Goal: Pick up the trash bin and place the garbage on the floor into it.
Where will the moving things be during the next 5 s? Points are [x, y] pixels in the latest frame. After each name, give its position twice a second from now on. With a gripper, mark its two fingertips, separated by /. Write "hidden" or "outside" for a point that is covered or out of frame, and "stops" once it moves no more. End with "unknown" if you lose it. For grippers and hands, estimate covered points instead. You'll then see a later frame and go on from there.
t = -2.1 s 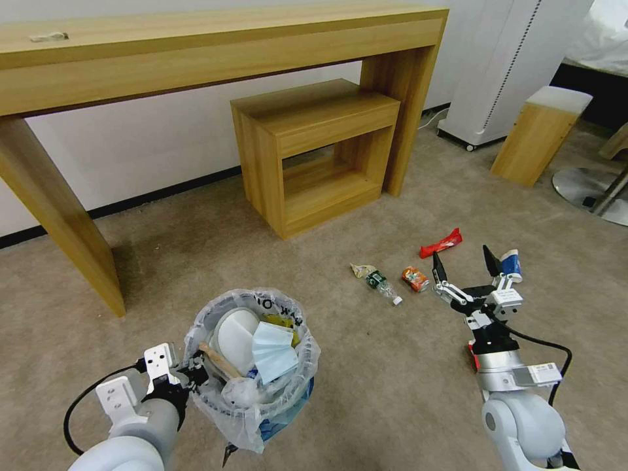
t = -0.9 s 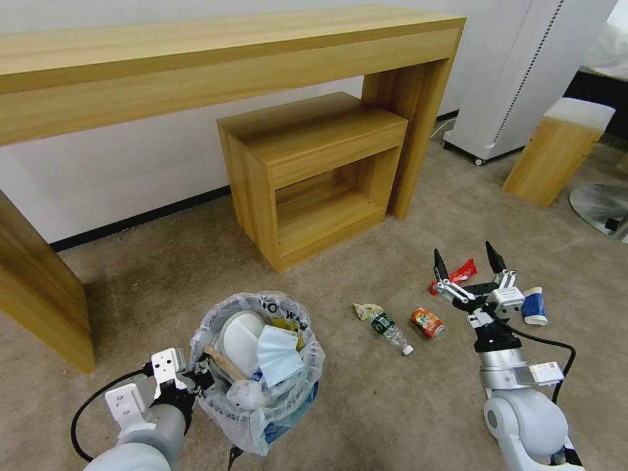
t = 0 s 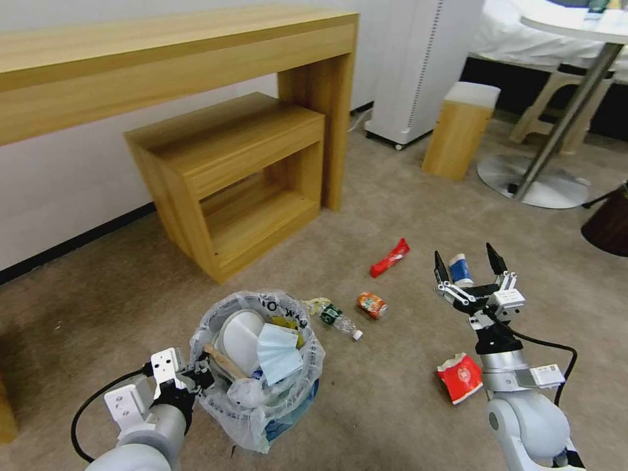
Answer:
crushed red paper cup: [460, 378] [460, 378] [460, 378] [460, 378] [460, 378] [459, 378] [455, 366] [397, 283] [337, 291] [280, 327] [242, 360]
robot's right gripper: [488, 247]/[436, 255] [480, 265]/[430, 275] [459, 343]/[417, 344] [471, 366]/[431, 363] [483, 360]/[445, 350] [462, 366]/[441, 361] [452, 367]/[450, 367] [402, 291]/[402, 291] [283, 276]/[283, 276] [265, 343]/[265, 343] [268, 364]/[264, 375]

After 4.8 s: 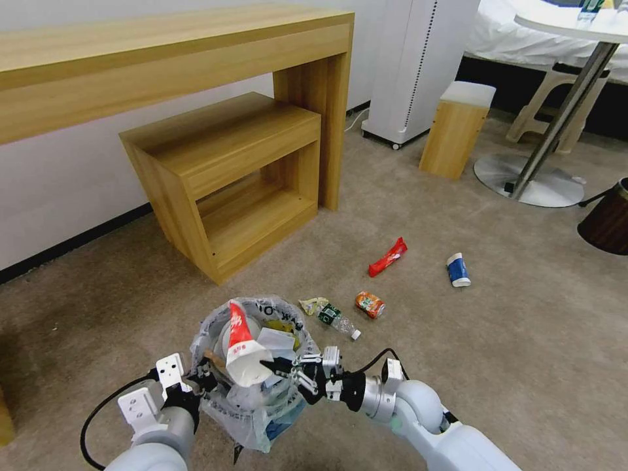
blue trash bin with plastic liner: [255, 373] [254, 374] [251, 370] [245, 370] [240, 371] [237, 371] [237, 371] [237, 368] [237, 365] [243, 371] [251, 376]
crushed red paper cup: [245, 348] [237, 377] [234, 373] [229, 374] [223, 375] [220, 375] [220, 375] [220, 372] [220, 369] [227, 374] [235, 379]
clear plastic bottle with green label: [337, 320] [337, 320] [337, 320] [337, 320] [337, 320] [337, 320] [337, 320] [335, 323] [333, 326] [319, 301] [282, 294]
robot's left gripper: [207, 360]/[208, 360] [206, 359]/[206, 359] [204, 357]/[204, 357] [203, 354]/[203, 354] [191, 356]/[191, 356] [192, 361]/[192, 361] [189, 360]/[189, 360] [189, 354]/[189, 354] [189, 354]/[189, 354] [189, 355]/[189, 355] [205, 364]/[205, 364]
robot's right gripper: [263, 363]/[263, 364] [290, 357]/[283, 385] [383, 260]/[349, 273] [427, 284]/[392, 292] [397, 299]/[366, 308] [370, 305]/[342, 313] [350, 305]/[325, 316] [344, 314]/[319, 327] [346, 323]/[328, 332] [343, 319]/[336, 323] [289, 285]/[285, 290]

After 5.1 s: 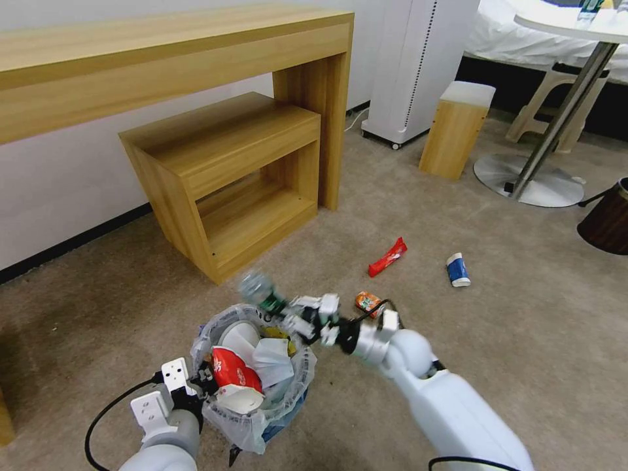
blue trash bin with plastic liner: [252, 377] [252, 375] [254, 376] [258, 375] [246, 375] [239, 367] [238, 355] [234, 351] [231, 354] [229, 357] [223, 359]
crushed red paper cup: [237, 380] [237, 381] [238, 380] [248, 382] [247, 385] [245, 377] [244, 366] [239, 363] [237, 367] [236, 369] [229, 370]
clear plastic bottle with green label: [268, 297] [223, 355] [257, 365] [272, 366] [273, 367] [267, 356] [266, 346] [263, 342] [262, 345] [260, 348] [254, 349]
crumpled yellow wrapper: hidden [313, 305] [313, 305] [313, 305] [313, 305] [313, 305] [313, 305] [313, 305] [313, 313] [315, 341] [314, 346]
orange soda can: [370, 305] [370, 305] [370, 305] [370, 305] [370, 305] [370, 305] [370, 305] [370, 305] [371, 312] [378, 341] [378, 347]
robot's left gripper: [206, 364]/[207, 364] [205, 362]/[206, 362] [207, 361]/[208, 361] [198, 359]/[198, 359] [200, 359]/[200, 359] [192, 351]/[193, 351] [193, 335]/[193, 335] [184, 332]/[184, 332] [182, 337]/[183, 337] [181, 340]/[181, 340] [172, 341]/[172, 341]
robot's right gripper: [263, 301]/[260, 309] [223, 357]/[220, 367] [260, 350]/[253, 387] [292, 308]/[282, 358] [300, 281]/[282, 330] [451, 213]/[409, 225] [531, 256]/[482, 257] [545, 255]/[493, 255] [544, 256]/[492, 255] [538, 255]/[488, 255] [505, 261]/[458, 263]

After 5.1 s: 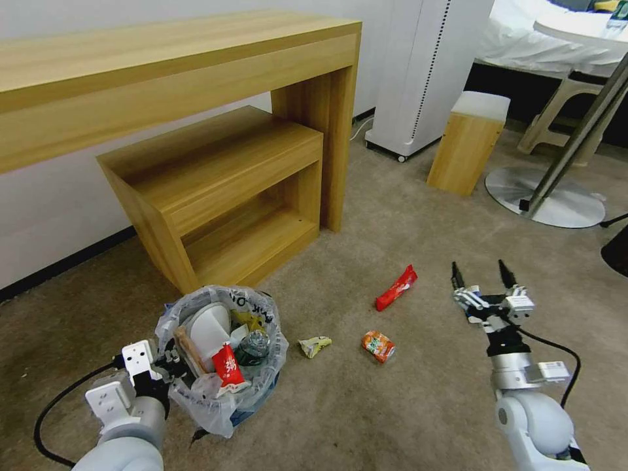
blue trash bin with plastic liner: [222, 359] [217, 365] [219, 367] [221, 368] [220, 369] [219, 370] [218, 369] [219, 367] [224, 368] [230, 372] [234, 375]
crushed red paper cup: [228, 370] [224, 378] [226, 379] [228, 379] [227, 380] [226, 380] [225, 379] [226, 377] [230, 379] [237, 382] [241, 384]
clear plastic bottle with green label: [252, 349] [249, 355] [251, 356] [252, 356] [251, 357] [251, 358] [250, 357] [250, 356] [255, 357] [260, 360] [264, 362]
crumpled yellow wrapper: [314, 346] [314, 346] [314, 346] [314, 346] [314, 346] [314, 346] [309, 348] [310, 348] [290, 336] [252, 314] [221, 326]
robot's left gripper: [172, 342]/[172, 342] [166, 350]/[167, 350] [169, 351]/[169, 351] [171, 352]/[171, 352] [170, 352]/[170, 352] [169, 354]/[170, 354] [169, 352]/[169, 352] [169, 351]/[169, 351] [170, 350]/[170, 350] [184, 357]/[184, 357] [185, 358]/[185, 358]
robot's right gripper: [493, 265]/[448, 267] [405, 307]/[374, 298] [340, 330]/[314, 317] [336, 346]/[312, 329] [339, 347]/[314, 331] [338, 346]/[310, 348] [326, 340]/[299, 343] [318, 344]/[304, 345] [313, 328]/[313, 328] [268, 272]/[268, 272] [205, 339]/[205, 340]

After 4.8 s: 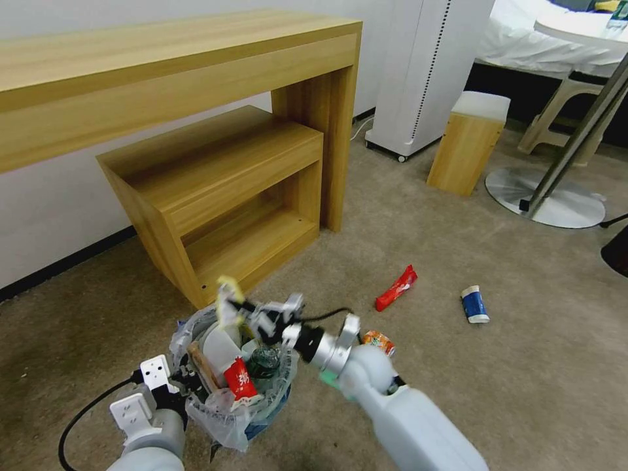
blue trash bin with plastic liner: [234, 375] [235, 375] [234, 376] [230, 369] [231, 360] stops
crumpled yellow wrapper: [230, 301] [207, 362] [217, 397] [217, 394] [219, 385] stops
robot's right gripper: [226, 306]/[226, 306] [206, 359]/[206, 359] [222, 343]/[210, 369] [312, 271]/[280, 288] [426, 295]/[388, 295] [440, 325]/[405, 311] [437, 350]/[411, 324] [429, 357]/[406, 330] [412, 358]/[390, 333] [399, 367]/[377, 343] [393, 359]/[383, 349]

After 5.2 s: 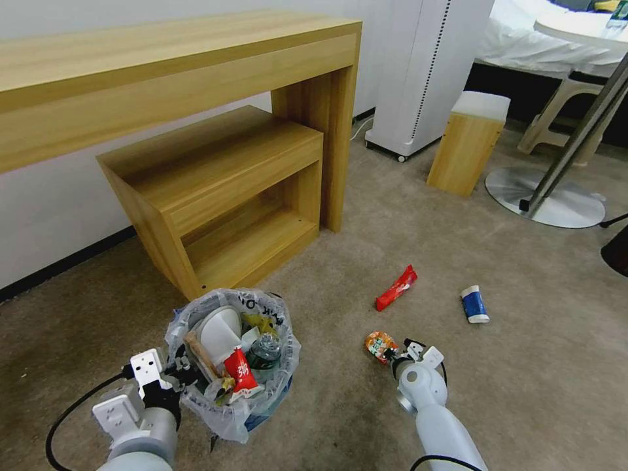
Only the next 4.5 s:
blue trash bin with plastic liner: [233, 362] [234, 365] [243, 370] [242, 371] [242, 371] [240, 363] [235, 349] [233, 344] stops
crushed red paper cup: [240, 374] [240, 377] [251, 381] [251, 383] [251, 383] [248, 374] [242, 360] [241, 356] stops
clear plastic bottle with green label: [263, 352] [263, 355] [274, 359] [273, 361] [274, 361] [270, 352] [266, 339] [265, 334] stops
crumpled yellow wrapper: [221, 389] [221, 392] [231, 395] [230, 397] [231, 397] [227, 389] [223, 375] [222, 370] stops
orange soda can: [382, 347] [371, 305] [266, 282] [226, 328] [232, 345] [229, 340] [225, 331] [224, 328] stops
robot's left gripper: [183, 348]/[183, 348] [184, 351]/[184, 350] [195, 354]/[195, 354] [194, 355]/[194, 355] [193, 355]/[193, 355] [189, 346]/[190, 346] [184, 333]/[184, 332] [181, 330]/[181, 330] [184, 330]/[184, 330] [186, 327]/[186, 327]
robot's right gripper: [392, 356]/[388, 351] [381, 313]/[379, 311] [281, 287]/[279, 288] [250, 322]/[246, 326] [284, 301]/[265, 318] [490, 231]/[447, 226] [617, 250]/[554, 240] [616, 252]/[552, 242] [611, 255]/[548, 245] [601, 256]/[540, 247]

